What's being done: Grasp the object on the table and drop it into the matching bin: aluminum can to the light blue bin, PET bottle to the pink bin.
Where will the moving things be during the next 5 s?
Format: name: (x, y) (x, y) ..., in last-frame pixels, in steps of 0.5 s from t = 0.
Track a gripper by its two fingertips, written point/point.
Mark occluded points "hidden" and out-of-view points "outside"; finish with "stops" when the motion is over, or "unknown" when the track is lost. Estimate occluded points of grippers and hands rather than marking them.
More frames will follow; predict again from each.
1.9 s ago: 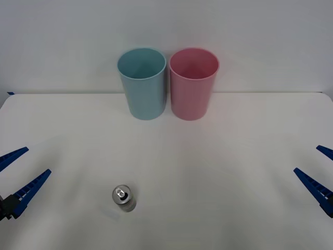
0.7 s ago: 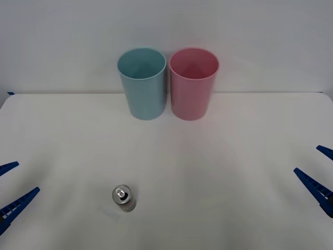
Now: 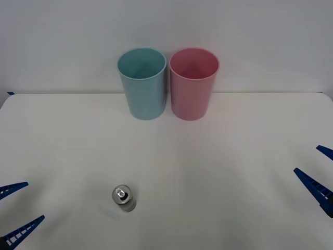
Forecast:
black aluminum can: (124, 198) (124, 198) (124, 198) (124, 198) (124, 198) (124, 198) (124, 198) (123, 196) (120, 191) (107, 175) (94, 147)
robot's left gripper: (41, 215)/(26, 185) (56, 226)/(45, 193) (82, 227)/(71, 194) (100, 223)/(88, 191) (116, 217)/(104, 186) (129, 211)/(116, 182) (138, 206)/(125, 178) (135, 199)/(128, 183) (132, 190)/(131, 188) (117, 173)/(116, 171) (105, 142)/(103, 140)

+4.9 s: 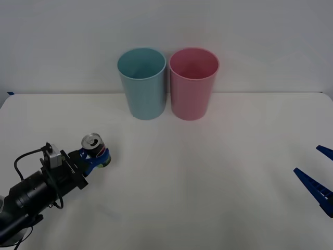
black aluminum can: (97, 151) (80, 124) (80, 89) (93, 66) (106, 44) (119, 33) (134, 28) hidden hidden hidden hidden
robot's left gripper: (107, 146)/(105, 144) (90, 119)/(89, 118) (90, 83)/(89, 82) (97, 52)/(95, 51) (114, 35)/(112, 35) (131, 27)/(129, 27) (142, 25)/(140, 25) (148, 26)/(134, 23) (149, 30)/(125, 23) (126, 41)/(103, 31) (100, 63)/(76, 50)

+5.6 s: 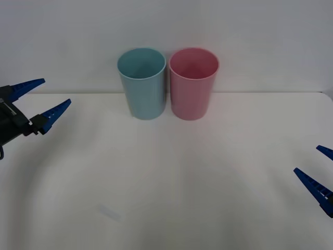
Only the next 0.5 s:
robot's left gripper: (67, 101)/(43, 82) (36, 137)/(12, 114)

